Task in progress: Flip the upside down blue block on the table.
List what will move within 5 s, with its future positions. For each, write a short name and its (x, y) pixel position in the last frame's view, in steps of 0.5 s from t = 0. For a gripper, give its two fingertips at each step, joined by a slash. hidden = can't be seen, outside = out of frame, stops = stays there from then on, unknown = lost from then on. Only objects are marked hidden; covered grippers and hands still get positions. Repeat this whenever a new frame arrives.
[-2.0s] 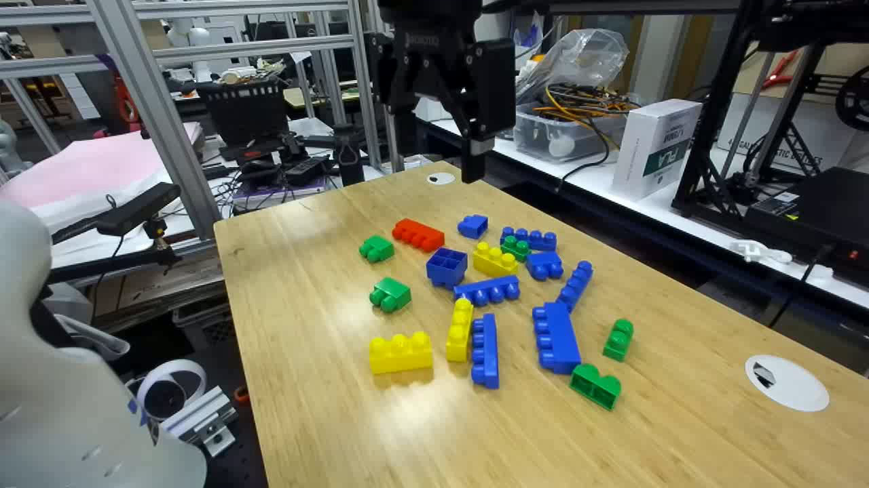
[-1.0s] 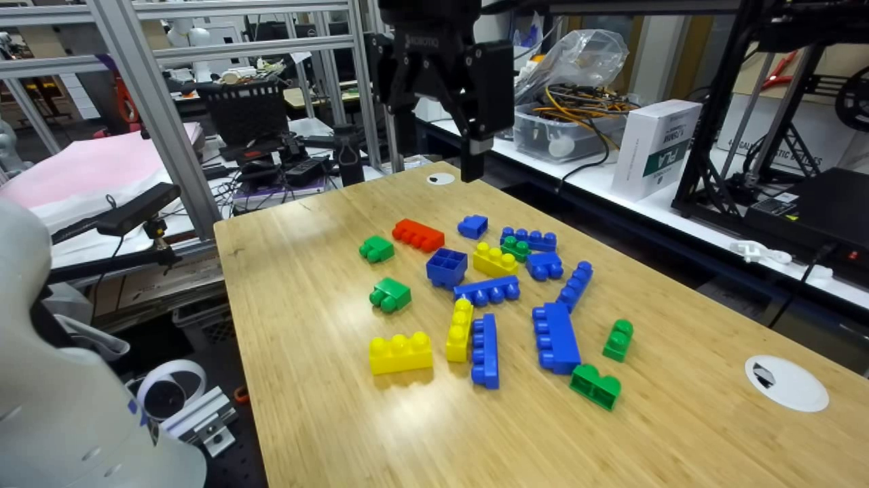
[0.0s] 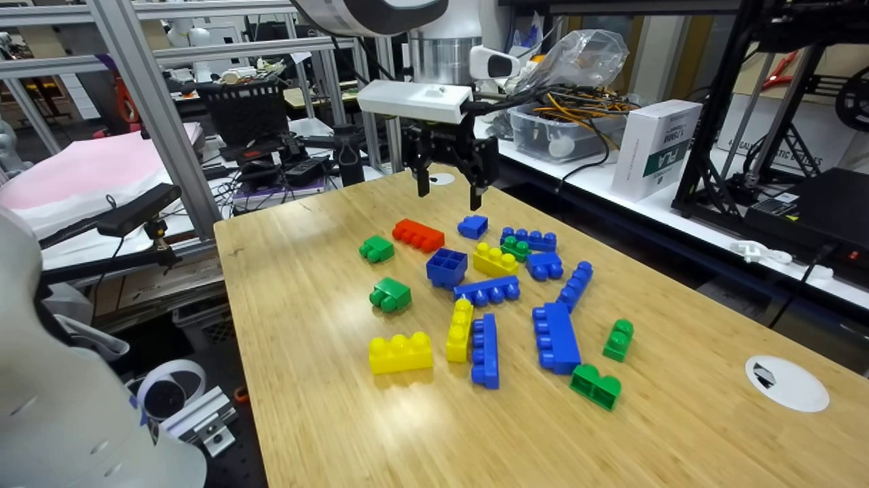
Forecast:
gripper: (475, 206)/(427, 195) (478, 197)/(432, 193) (486, 202)/(444, 199) (480, 209)/(439, 205) (468, 231)/(428, 224) (452, 247)/(413, 234) stops

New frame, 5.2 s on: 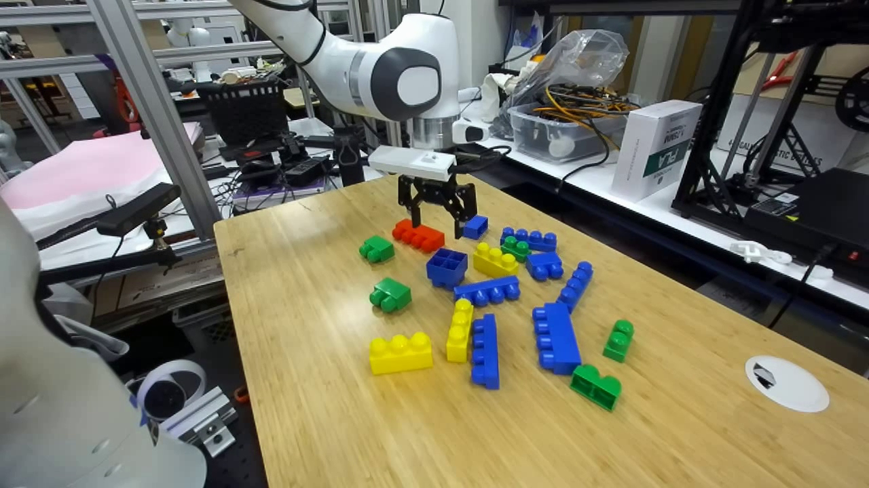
blue square toy block: (447, 268) (447, 268) (447, 268) (447, 268) (446, 268) (445, 257) (444, 232) (432, 198) (430, 213) (428, 228) (427, 238)
gripper: (458, 235)/(418, 227) (467, 245)/(429, 239) (472, 256)/(434, 249) (471, 259)/(433, 252) (470, 262)/(432, 254) (461, 268)/(434, 262) (463, 229)/(436, 225) (448, 196)/(418, 192) (442, 192)/(412, 189) (443, 239)/(414, 236) (438, 234)/(410, 232)

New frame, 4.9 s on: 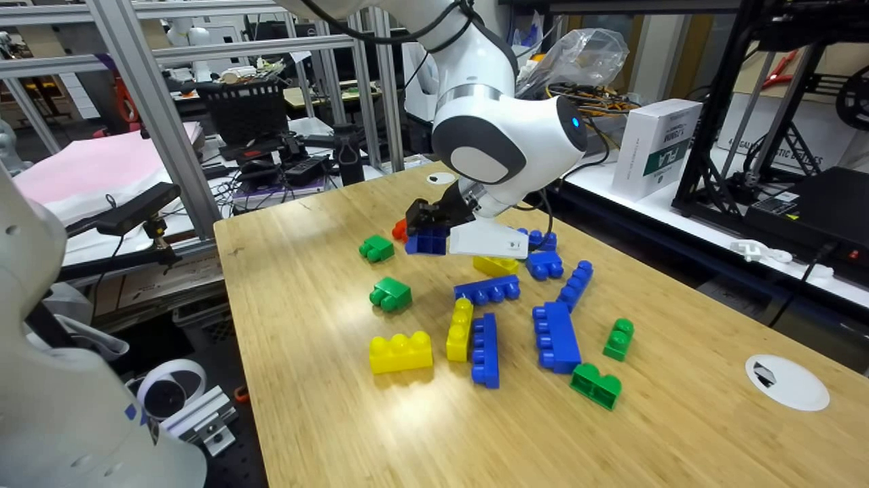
blue square toy block: (426, 239) (430, 237) (433, 235) (435, 234) (437, 233) (438, 236) (436, 243) (433, 246) (431, 248) (434, 252) (437, 256)
gripper: (439, 238)/(411, 236) (439, 231)/(413, 231) (447, 233)/(421, 234) (447, 233)/(421, 233) (447, 231)/(422, 232) (449, 230)/(424, 233) (445, 240)/(421, 245) (443, 238)/(420, 244) (440, 239)/(417, 246) (443, 246)/(420, 253) (452, 245)/(421, 255)

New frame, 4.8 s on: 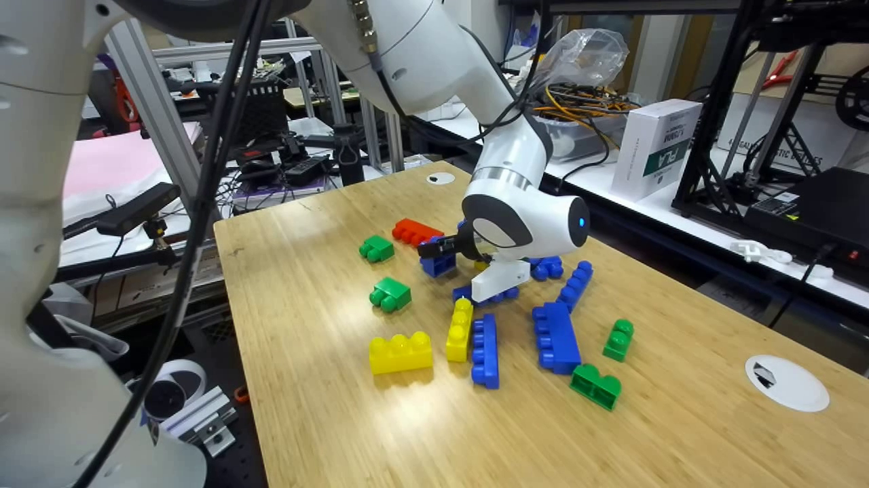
blue square toy block: (437, 256) (437, 256) (437, 256) (437, 256) (437, 256) (437, 256) (437, 256) (434, 258) (435, 258) (442, 247) (443, 235)
gripper: (449, 245)/(420, 255) (457, 245)/(426, 256) (456, 219)/(425, 229) (444, 202)/(411, 213) (441, 211)/(409, 223) (447, 223)/(414, 235) (447, 236)/(415, 248) (444, 244)/(413, 255) (443, 247)/(420, 256) (451, 234)/(428, 244) (455, 225)/(431, 235)

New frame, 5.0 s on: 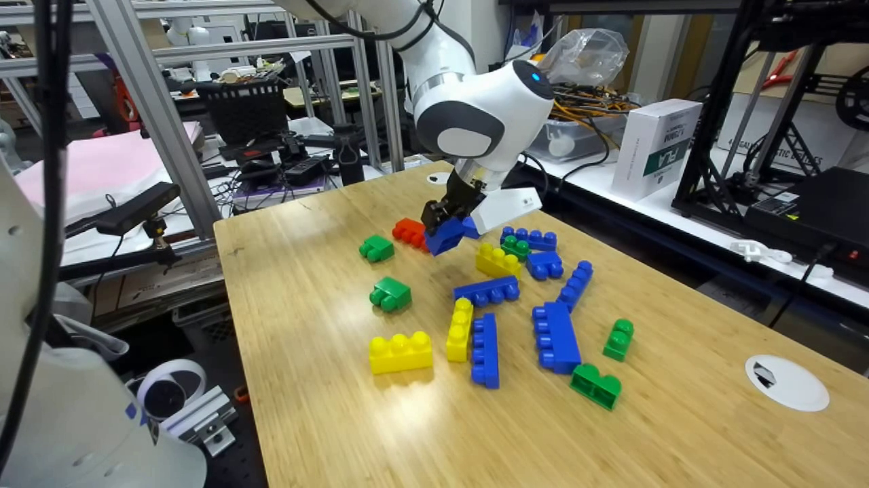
blue square toy block: (443, 235) (429, 236) (425, 243) (426, 246) (428, 249) (426, 253) (425, 257) (427, 258) stops
gripper: (455, 225)/(431, 235) (438, 228)/(417, 238) (435, 235)/(415, 246) (434, 240)/(415, 251) (436, 242)/(417, 254) (436, 246)/(418, 258) (437, 251)/(419, 264) (440, 251)/(421, 266) (447, 244)/(424, 262) (452, 219)/(427, 237) (461, 199)/(432, 217)

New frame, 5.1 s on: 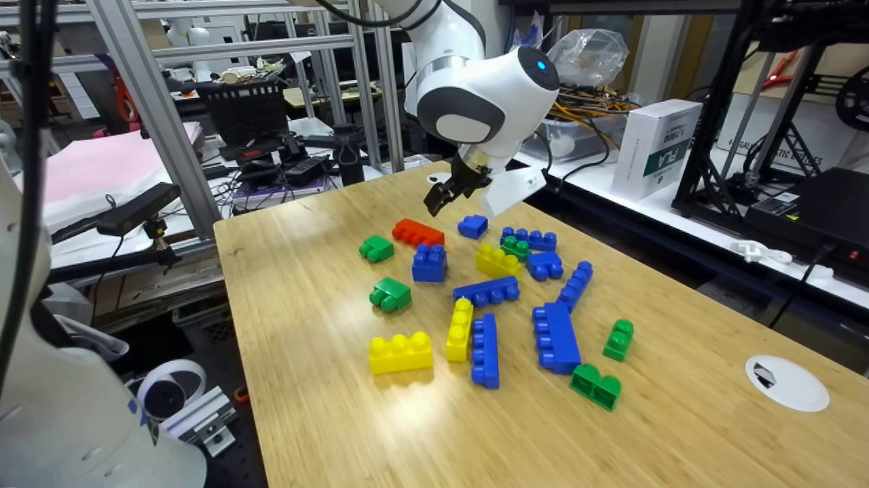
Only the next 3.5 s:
gripper: (463, 198)/(433, 215) (475, 179)/(436, 187) (490, 180)/(448, 177) (489, 211)/(450, 196) (474, 209)/(436, 192) (458, 194)/(416, 179) (454, 205)/(413, 189) (438, 210)/(396, 193)

